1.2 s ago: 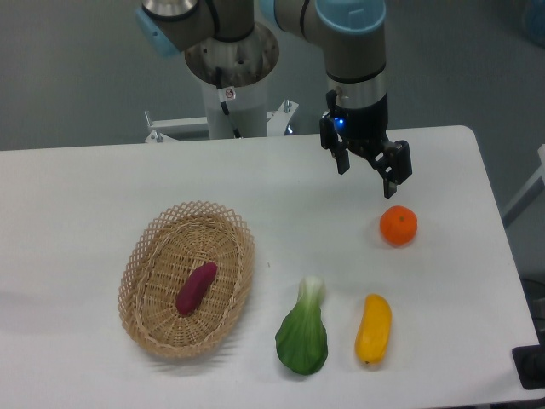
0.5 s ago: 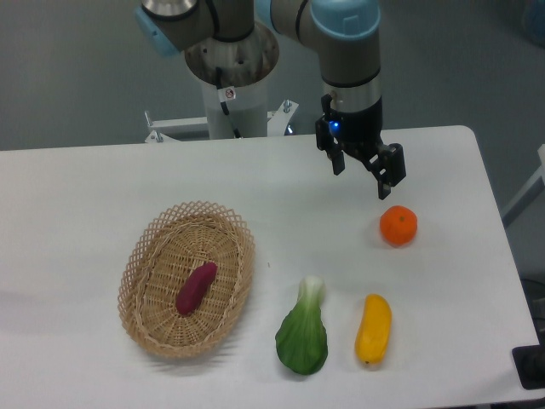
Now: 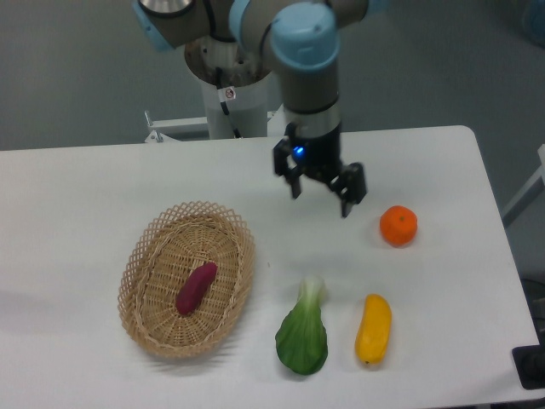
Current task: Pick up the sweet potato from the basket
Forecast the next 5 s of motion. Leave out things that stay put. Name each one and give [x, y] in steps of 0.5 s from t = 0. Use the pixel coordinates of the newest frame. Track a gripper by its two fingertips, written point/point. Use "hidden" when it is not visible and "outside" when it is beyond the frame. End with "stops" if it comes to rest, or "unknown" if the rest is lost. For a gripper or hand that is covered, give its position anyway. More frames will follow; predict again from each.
purple sweet potato: [196, 288] [196, 288] [196, 288] [196, 288] [196, 288] [193, 287] [190, 288] [212, 290] [272, 271] [340, 229] [366, 211]
gripper: [351, 206]/[305, 189] [268, 256]/[223, 241] [221, 280]/[180, 261] [209, 282]/[172, 262] [209, 287]/[172, 266] [200, 285]/[189, 279] [197, 286]/[190, 282] [212, 292]/[204, 288] [277, 275]/[267, 272] [351, 226]/[342, 223] [379, 209]/[369, 205]

